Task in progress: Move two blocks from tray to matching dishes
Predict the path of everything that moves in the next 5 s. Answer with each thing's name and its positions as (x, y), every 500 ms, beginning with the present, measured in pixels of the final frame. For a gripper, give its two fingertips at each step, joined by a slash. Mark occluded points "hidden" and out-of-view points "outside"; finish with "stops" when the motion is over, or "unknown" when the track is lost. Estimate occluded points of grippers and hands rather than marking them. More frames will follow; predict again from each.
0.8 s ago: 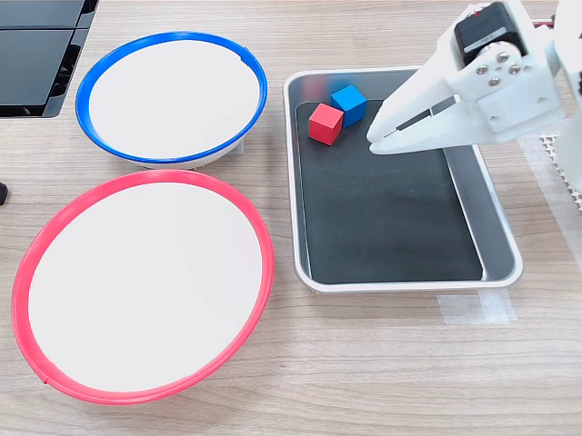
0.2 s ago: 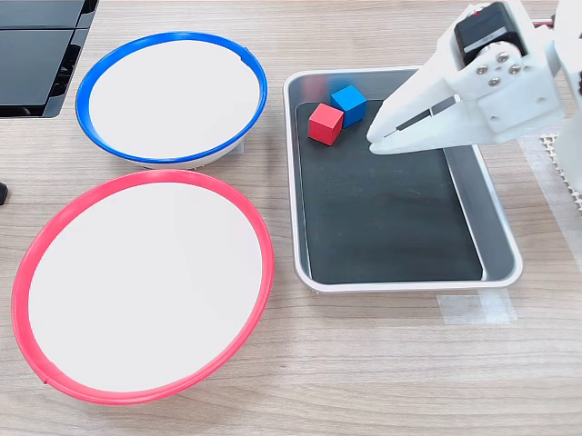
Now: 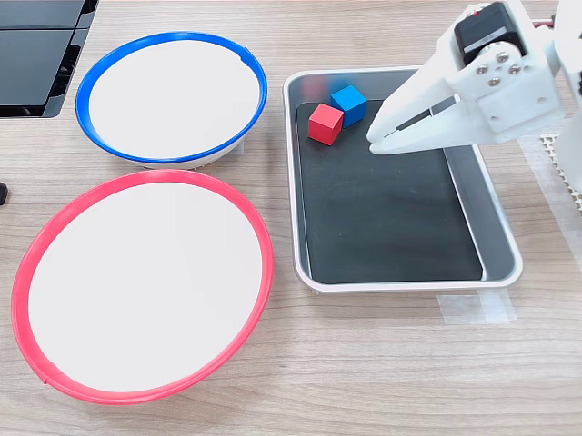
red cube: (326, 124) (326, 124) (326, 124) (324, 137) (284, 168) (118, 281) (143, 273) stops
blue cube: (348, 106) (348, 106) (348, 106) (348, 106) (348, 106) hidden (348, 106) (348, 106) (352, 106) (305, 94) (226, 97)
gripper: (343, 148)/(343, 148) (344, 152)/(343, 152) (347, 107)/(330, 95) (339, 127)/(316, 115) (310, 163)/(305, 161) (140, 272)/(90, 265) (364, 115)/(363, 115) (374, 78)/(351, 84) (356, 102)/(339, 108) (371, 118)/(367, 120) (198, 86)/(184, 82)

